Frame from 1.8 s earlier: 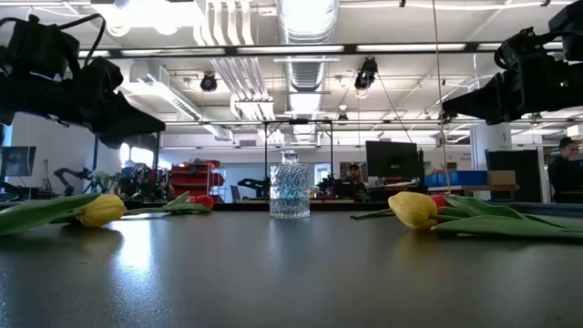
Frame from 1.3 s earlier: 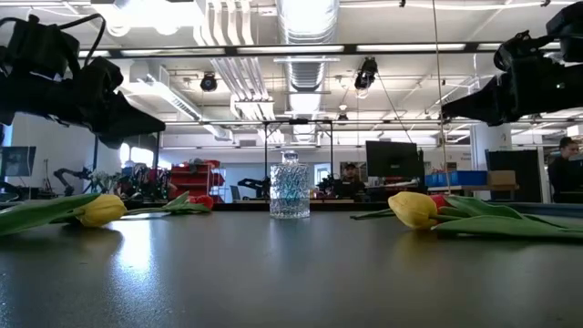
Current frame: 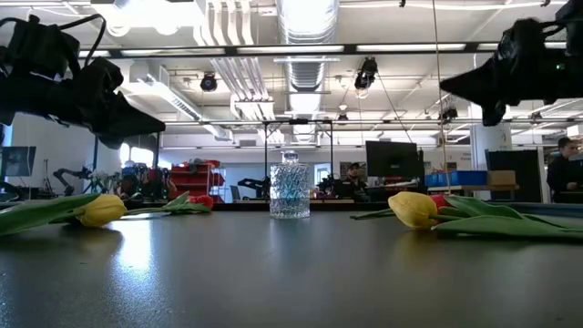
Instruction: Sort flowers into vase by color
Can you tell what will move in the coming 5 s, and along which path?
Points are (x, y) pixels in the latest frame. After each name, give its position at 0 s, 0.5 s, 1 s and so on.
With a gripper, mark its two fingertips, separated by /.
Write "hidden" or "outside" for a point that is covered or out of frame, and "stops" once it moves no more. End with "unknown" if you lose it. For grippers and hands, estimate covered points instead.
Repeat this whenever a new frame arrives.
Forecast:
yellow tulip: (475, 216) (475, 216) (475, 216) (474, 215) (473, 215) (477, 217) (428, 172) (365, 117) (303, 61) (288, 50) (283, 61)
right gripper: (439, 86)/(441, 84) (465, 141)/(463, 136) (482, 186)/(476, 180) (453, 179)/(446, 174) (430, 176)/(424, 173) (450, 220)/(446, 216) (409, 173)/(406, 169) (351, 102)/(351, 99) (294, 32)/(295, 29) (282, 26)/(283, 23) (277, 39)/(279, 36)

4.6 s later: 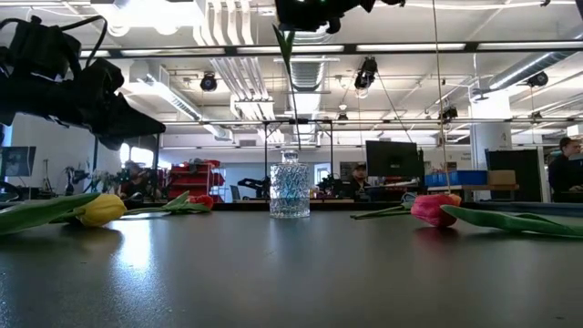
yellow tulip: (288, 50) (282, 64) (274, 86) (282, 107) (294, 117) (292, 118) (296, 119) (300, 120) (297, 121) stops
blue glass vase: (291, 189) (291, 189) (291, 189) (299, 189) (311, 189) (320, 189) stops
right gripper: (281, 27)/(283, 25) (276, 42)/(278, 39) (266, 64)/(269, 62) (269, 90)/(272, 88) (275, 100)/(278, 98) (272, 96)/(276, 95) (273, 98)/(283, 96) (286, 104)/(299, 100) (298, 97)/(308, 94) (329, 124)/(335, 121) (352, 157)/(355, 153)

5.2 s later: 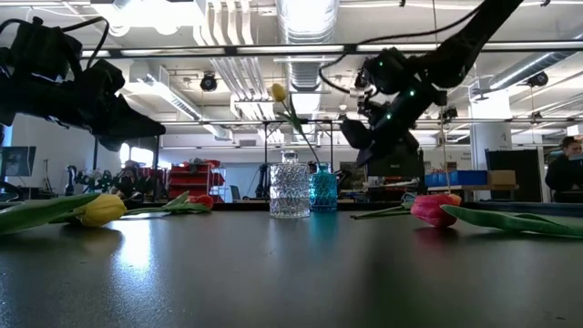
yellow tulip: (293, 120) (293, 120) (291, 120) (287, 120) (282, 121) (278, 122) stops
blue glass vase: (322, 189) (322, 189) (319, 189) (314, 189) (307, 189) (300, 189) stops
left gripper: (165, 130)/(163, 128) (165, 130)/(163, 128) (165, 130)/(163, 128) (165, 130)/(163, 128) (165, 130)/(163, 128) (165, 130)/(163, 128) (165, 131)/(163, 128) (165, 130)/(164, 127) (167, 126)/(165, 123) (169, 89)/(168, 88) (179, 86)/(177, 85)
right gripper: (356, 167)/(360, 163) (339, 187)/(342, 182) (333, 194)/(335, 189) (329, 193)/(330, 189) (323, 199)/(324, 196) (314, 199)/(316, 196) (322, 193)/(323, 189) (344, 179)/(345, 175) (372, 149)/(373, 147) (363, 142)/(365, 139) (356, 130)/(358, 128)

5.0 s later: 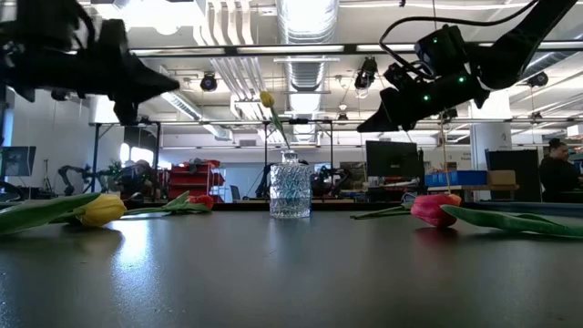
red tulip: (172, 204) (172, 204) (172, 204) (172, 204) (172, 204) (180, 203) (172, 194) (159, 183) (163, 192) (168, 201) (170, 205)
left gripper: (179, 86)/(177, 85) (169, 157)/(168, 153) (148, 201)/(157, 196) (150, 207)/(159, 202) (148, 206)/(156, 202) (146, 210)/(150, 208) (141, 202)/(144, 200) (133, 191)/(137, 190) (150, 191)/(156, 189) (167, 190)/(175, 188) (177, 193)/(184, 191)
right gripper: (356, 130)/(358, 128) (359, 137)/(361, 134) (362, 142)/(364, 140) (364, 147)/(366, 144) stops

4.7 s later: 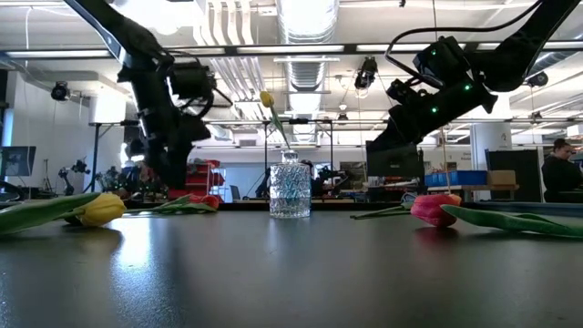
red tulip: (184, 207) (190, 199) (200, 181) (240, 109) (262, 72) (266, 67) (271, 59) (285, 62) (302, 77) (301, 78) (300, 82)
left gripper: (174, 190)/(182, 188) (180, 195)/(185, 193) (192, 187)/(194, 185) (242, 110)/(242, 107) (267, 70)/(266, 67) (271, 64)/(270, 62) (269, 73)/(270, 70) (259, 86)/(262, 82) (245, 98)/(249, 94) stops
right gripper: (366, 149)/(368, 146) (365, 148)/(366, 145) (363, 147)/(365, 144) (344, 101)/(345, 98) (299, 64)/(296, 53) (274, 54)/(269, 45) (270, 43)/(267, 38) (281, 47)/(281, 44) (298, 66)/(298, 62) (297, 65)/(297, 61) (296, 69)/(296, 66)

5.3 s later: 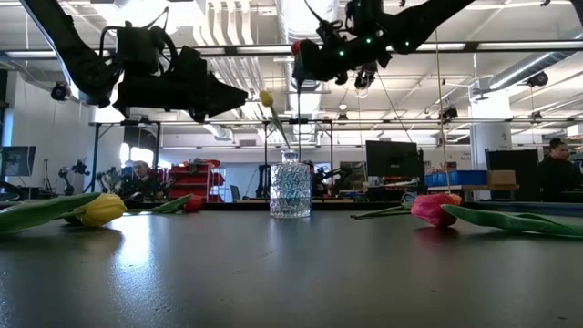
red tulip: (299, 88) (295, 99) (298, 108) (301, 115) (305, 113) (306, 111) (306, 110) (309, 110) (317, 106) stops
right gripper: (293, 77)/(293, 74) (290, 89)/(291, 87) (291, 99)/(292, 96) (292, 108)/(292, 106) (297, 114)/(294, 111) (300, 109)/(294, 106) (301, 103)/(292, 100) (303, 107)/(297, 105) (316, 94)/(311, 91) (321, 85)/(314, 81) (317, 89)/(311, 87)

